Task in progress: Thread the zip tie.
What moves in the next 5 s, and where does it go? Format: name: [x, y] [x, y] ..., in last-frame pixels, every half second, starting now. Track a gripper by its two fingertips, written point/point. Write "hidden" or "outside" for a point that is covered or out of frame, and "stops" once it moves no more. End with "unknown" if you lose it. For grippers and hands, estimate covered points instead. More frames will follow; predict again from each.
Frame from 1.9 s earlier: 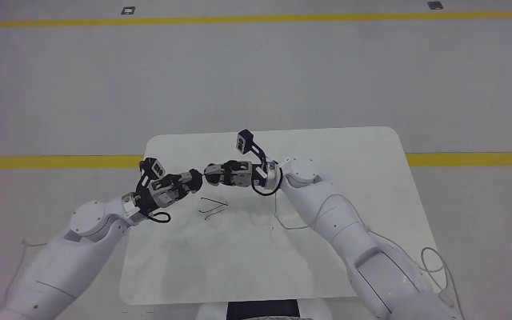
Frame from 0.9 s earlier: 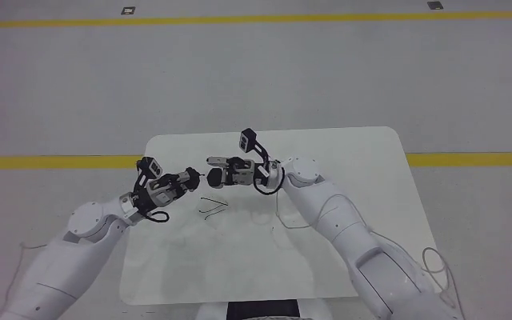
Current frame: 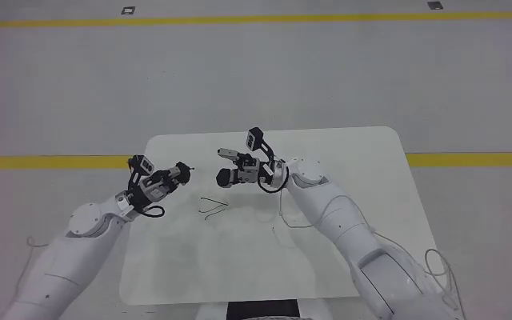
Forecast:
black zip tie: [181, 172] [178, 170] [179, 174] [171, 183] [170, 186] [167, 188] stops
robot's left gripper: [188, 167]/[188, 167] [187, 168]/[187, 168] [188, 170]/[188, 170] [174, 181]/[174, 181] [178, 182]/[178, 182] [175, 186]/[175, 186] stops
robot's right gripper: [220, 149]/[218, 179] [220, 149]/[218, 179] [220, 149]/[218, 179] [220, 149]/[218, 179] [220, 149]/[218, 179] [220, 149]/[218, 179] [208, 161]/[222, 184] [200, 194]/[232, 201] [198, 202]/[237, 192] [198, 210]/[236, 189] [194, 220]/[225, 187]

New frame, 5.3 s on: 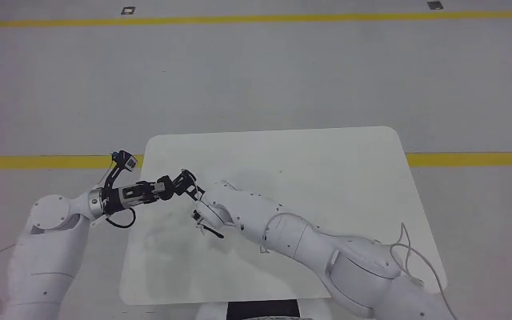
black zip tie: hidden hidden hidden hidden hidden hidden hidden hidden [217, 198] [213, 188] [208, 168]
robot's right gripper: [192, 220]/[223, 189] [192, 218]/[223, 188] [199, 215]/[225, 185] [207, 207]/[218, 193] [209, 204]/[215, 197] [210, 203]/[215, 197] [213, 199]/[213, 199] [214, 198]/[214, 198] [214, 200]/[214, 199] [207, 190]/[207, 190] [204, 167]/[204, 167]

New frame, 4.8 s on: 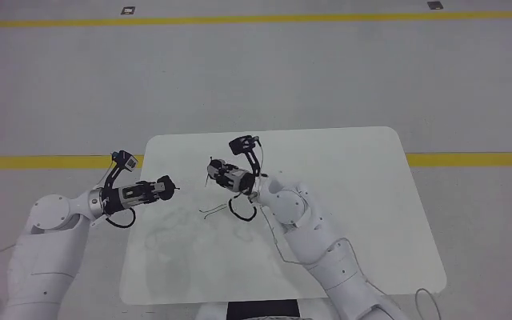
black zip tie: [166, 189] [169, 181] [172, 173] [174, 169] stops
black zip tie: [208, 171] [207, 164] [206, 156] [206, 151] [200, 153] [197, 154] stops
robot's left gripper: [174, 185]/[174, 185] [175, 184]/[175, 184] [179, 167]/[179, 166] stops
robot's right gripper: [207, 168]/[207, 168] [204, 164]/[204, 164] [207, 147]/[207, 147] [207, 146]/[207, 146] [201, 148]/[201, 148] [198, 148]/[199, 148] stops

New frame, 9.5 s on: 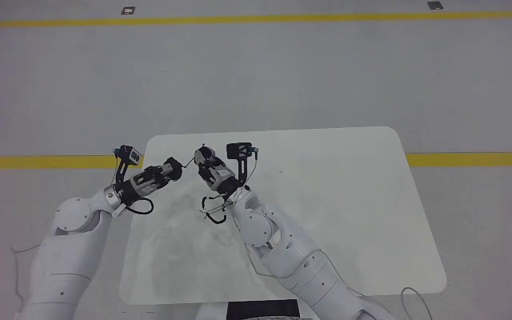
black zip tie: [174, 169] [174, 169] [174, 169] [174, 169] [174, 169] [174, 168] [163, 158] stops
black zip tie: [194, 157] [192, 159] [189, 162] [186, 165] [185, 165] [186, 165] [174, 151] [170, 144] stops
robot's left gripper: [180, 164]/[180, 164] [180, 164]/[180, 164] [180, 164]/[180, 164] [180, 164]/[180, 164] [180, 164]/[180, 164] [180, 164]/[180, 164] [163, 151]/[163, 150] [165, 151]/[164, 150] [169, 153]/[168, 153] stops
robot's right gripper: [196, 151]/[196, 151] [192, 155]/[192, 155] [190, 155]/[191, 155] [187, 159]/[188, 159] [188, 159]/[189, 159] [187, 170]/[222, 157] [196, 167]/[238, 147] [187, 180]/[232, 149] [179, 180]/[224, 148] [168, 181]/[205, 151] [171, 167]/[182, 158]

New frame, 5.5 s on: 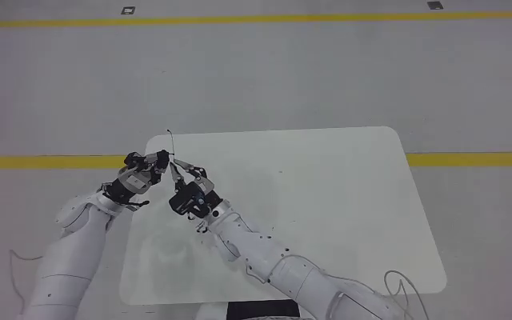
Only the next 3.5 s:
black zip tie: [173, 146] [178, 157] [176, 160] [174, 164] [172, 166] [171, 166] [170, 167] [167, 169]
robot's right gripper: [171, 162]/[176, 158] [181, 158]/[182, 158] [196, 158]/[196, 158] [204, 159]/[207, 157] [209, 169]/[250, 147] [214, 165]/[244, 149] [224, 154]/[246, 151] [252, 139]/[258, 147]

